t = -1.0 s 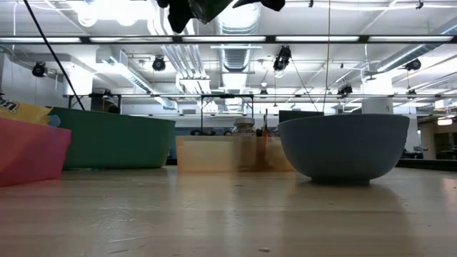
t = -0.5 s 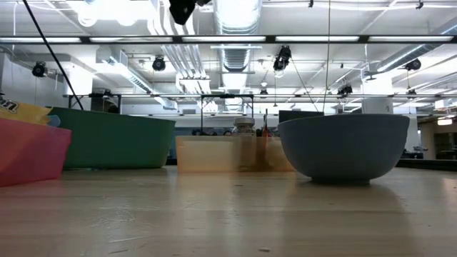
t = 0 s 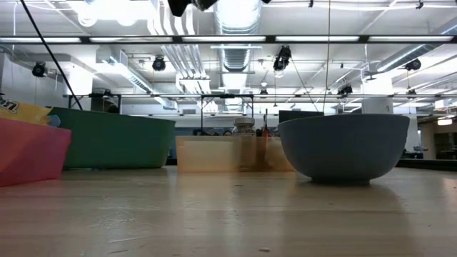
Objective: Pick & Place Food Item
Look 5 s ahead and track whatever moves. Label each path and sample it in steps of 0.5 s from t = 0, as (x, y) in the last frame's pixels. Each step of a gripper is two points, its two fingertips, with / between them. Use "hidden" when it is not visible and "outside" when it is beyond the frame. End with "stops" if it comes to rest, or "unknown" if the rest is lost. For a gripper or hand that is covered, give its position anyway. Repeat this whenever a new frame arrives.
green-labeled spice jar: (206, 0) (212, 38) (218, 77) (223, 100) (229, 119) (233, 136) (236, 140) (239, 145) stops
robot's left gripper: outside (190, 2)/outside outside (157, 12)/outside (152, 17)/outside (155, 30)/(154, 14) (158, 29)/(157, 12) (156, 30)/(156, 14) (146, 16)/outside (127, 22)/(119, 2) (121, 46)/(110, 29)
robot's right gripper: outside outside/(224, 10) (213, 60)/(223, 70) (222, 90)/(233, 95) (223, 116)/(231, 118) (228, 120)/(233, 121) (233, 128)/(238, 128) (229, 127)/(237, 128) (228, 109)/(238, 112) (239, 18)/(250, 33) (289, 18)/(304, 38)

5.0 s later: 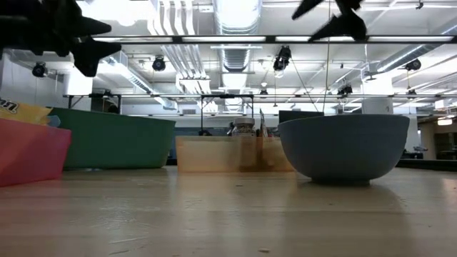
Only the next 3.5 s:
robot's left gripper: (121, 46)/(110, 29) (122, 63)/(111, 48) (124, 101)/(121, 91) (125, 110)/(123, 103) stops
robot's right gripper: (289, 18)/(304, 38) outside/(325, 28) outside/(368, 31) (418, 11)/(375, 44) (419, 37)/(375, 58) stops

